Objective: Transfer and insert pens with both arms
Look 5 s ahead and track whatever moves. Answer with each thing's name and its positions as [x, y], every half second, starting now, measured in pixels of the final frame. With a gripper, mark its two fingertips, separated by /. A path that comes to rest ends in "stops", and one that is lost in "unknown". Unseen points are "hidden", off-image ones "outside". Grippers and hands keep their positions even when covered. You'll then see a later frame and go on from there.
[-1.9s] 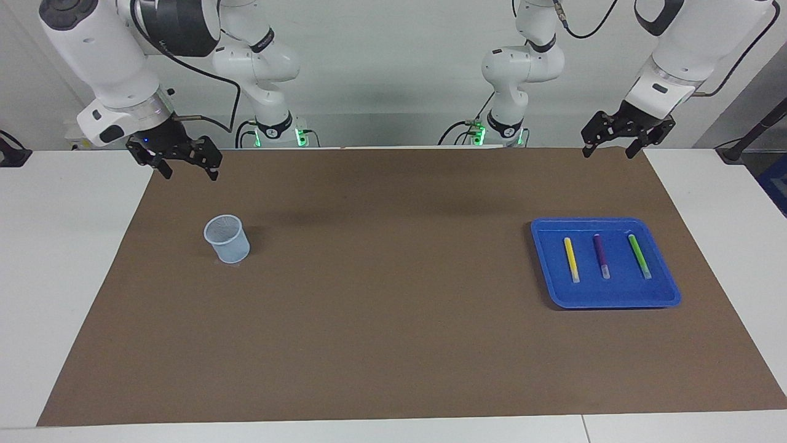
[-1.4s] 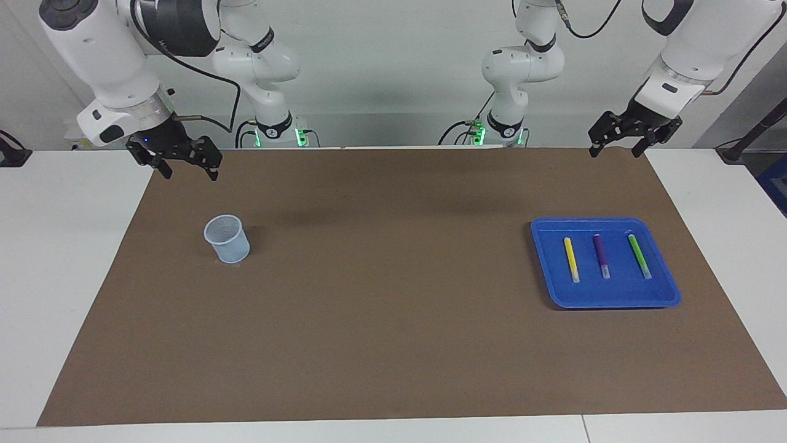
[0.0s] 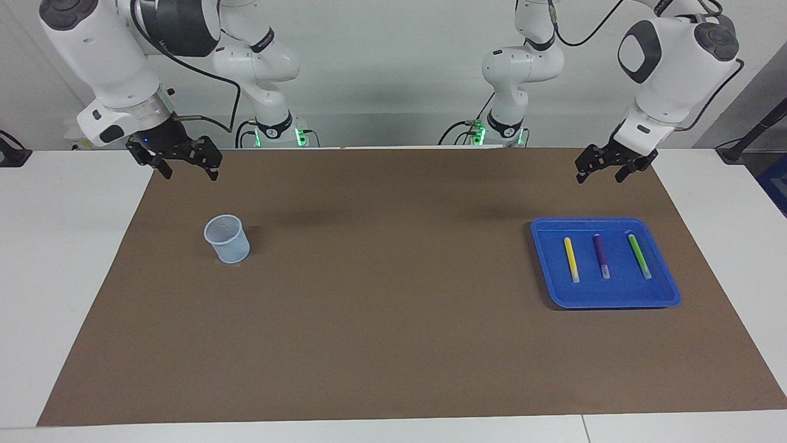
yellow pen: [572, 260] [572, 260] [572, 260] [572, 260] [572, 260] [572, 260] [571, 260] [571, 261] [573, 244] [564, 227] [536, 207]
robot's left gripper: [581, 188]/[616, 187] [575, 220]/[609, 219] [569, 241]/[599, 240] [563, 257]/[592, 256] [560, 262]/[587, 261] [564, 265]/[579, 265] [569, 266]/[575, 265] [568, 264]/[574, 263] [574, 250]/[579, 249] [562, 230]/[565, 226] [542, 207]/[543, 202]

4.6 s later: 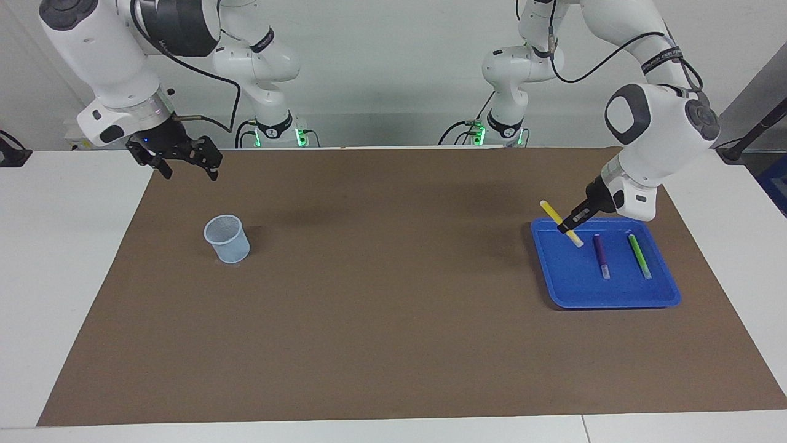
yellow pen: [562, 224] [531, 204] [502, 185] [490, 180] [471, 176] [468, 173] stops
robot's left gripper: [557, 225]/[560, 222] [538, 204]/[537, 199] [505, 193]/[504, 188] [496, 187]/[494, 182] [475, 183]/[473, 177] [471, 181]/[469, 175] stops
robot's right gripper: [171, 176]/[214, 178] [171, 176]/[214, 177] [205, 173]/[247, 170] [262, 173]/[300, 165] [330, 177]/[365, 167] [389, 163]/[424, 152] [433, 165]/[466, 154] [438, 173]/[464, 165] [448, 172]/[460, 168] stops

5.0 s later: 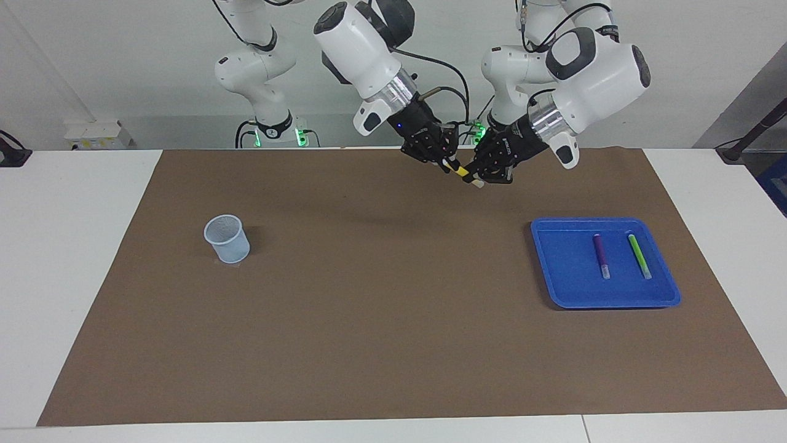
yellow pen: [462, 172] [446, 183] [384, 199] [250, 218] [214, 223] [212, 225] [218, 231] [223, 234] [228, 239] stops
robot's left gripper: [466, 181]/[465, 174] [467, 185]/[462, 157] [478, 182]/[485, 159] [526, 178]/[546, 169] [544, 171]/[574, 169] [561, 168]/[597, 170] [579, 168]/[617, 172] [601, 179]/[637, 183] [596, 208]/[631, 212] [597, 230]/[628, 234] [595, 247]/[625, 251]
robot's right gripper: [450, 171]/[457, 169] [428, 184]/[434, 182] [333, 211]/[340, 209] [225, 221]/[233, 219] [210, 225]/[217, 222] [199, 223]/[206, 222] [207, 229]/[214, 229] [195, 219]/[225, 221] [256, 208]/[283, 209] [321, 206]/[342, 206] [356, 203]/[377, 203]

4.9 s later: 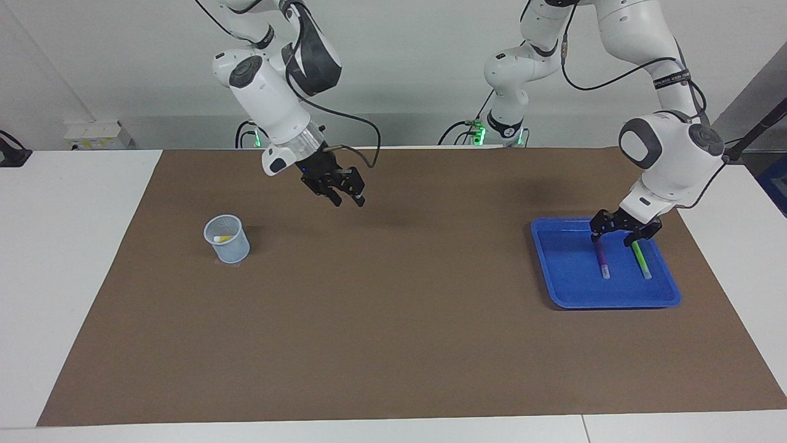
purple pen: [601, 256] [601, 256] [601, 256] [604, 256] [606, 257] [591, 244] [568, 221] [539, 198] [515, 179] [497, 171] [493, 165]
robot's left gripper: [595, 245]/[625, 249] [595, 256]/[623, 260] [598, 260]/[618, 263] [604, 264]/[614, 265] [606, 264]/[612, 264] [592, 254]/[597, 253] [572, 230]/[576, 228] [543, 208]/[546, 205] [520, 190]/[521, 185] [500, 180]/[500, 175] [497, 173]/[497, 168]
robot's right gripper: [352, 204]/[373, 204] [365, 199]/[386, 199] [371, 195]/[394, 194] [375, 191]/[400, 190] [368, 194]/[394, 193] [364, 197]/[389, 197] [362, 198]/[387, 198] [379, 191]/[405, 189] [415, 174]/[441, 166] [451, 154]/[479, 140] [473, 156]/[501, 142]

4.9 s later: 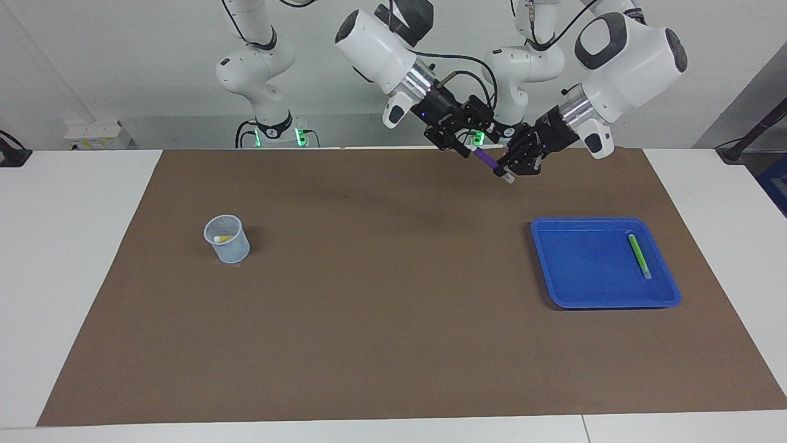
purple pen: [493, 165] [492, 165] [493, 165] [494, 165] [494, 165] [490, 170] [448, 192] [350, 213] [249, 220] [198, 215] [203, 224]
robot's left gripper: [497, 174]/[497, 169] [496, 173]/[496, 168] [496, 173]/[496, 168] [499, 172]/[498, 167] [498, 176]/[497, 160] [504, 176]/[503, 159] [536, 178]/[540, 164] [574, 175]/[587, 170] [596, 185]/[615, 184] [620, 212]/[642, 213] [628, 233]/[650, 235]
robot's right gripper: [470, 155]/[498, 141] [484, 161]/[500, 153] [484, 163]/[497, 156] [487, 163]/[493, 160] [486, 164]/[492, 161] [481, 169]/[487, 166] [455, 187]/[461, 185] [351, 217]/[358, 215] [228, 224]/[236, 223] [191, 215]/[199, 214] [195, 224]/[203, 223]

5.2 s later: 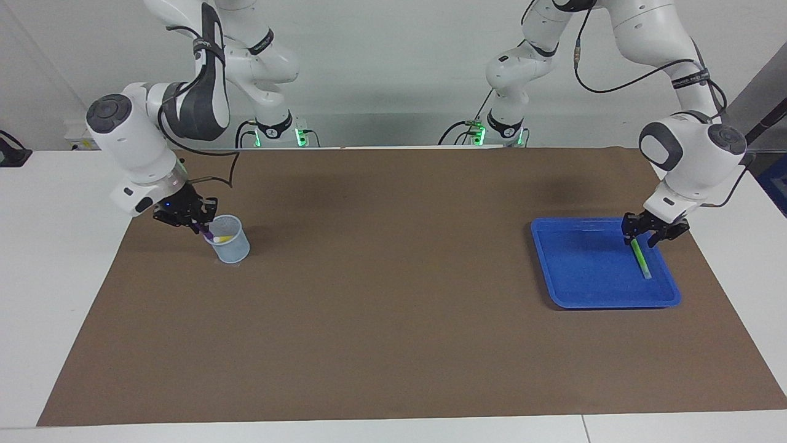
purple pen: [204, 228] [209, 233] [220, 235] [226, 233] stops
green pen: [639, 256] [639, 256] [639, 256] [639, 256] [639, 256] [637, 257] [629, 254] [604, 240] [566, 220] [532, 205] [520, 193]
robot's left gripper: [629, 241]/[651, 243] [630, 254]/[653, 257] [634, 258]/[656, 260] [630, 260]/[651, 261] [635, 262]/[647, 263] [639, 263]/[645, 263] [632, 262]/[637, 262] [609, 248]/[613, 245] [573, 229]/[574, 225] [533, 209]/[532, 204] [505, 190]/[504, 184]
robot's right gripper: [199, 231]/[207, 230] [200, 233]/[215, 231] [232, 220]/[251, 216] [309, 219]/[327, 215] [370, 209]/[390, 203] [382, 203]/[402, 197] [388, 201]/[407, 197] [386, 202]/[406, 199] [377, 207]/[396, 207] [381, 207]/[398, 207] [413, 191]/[428, 189]

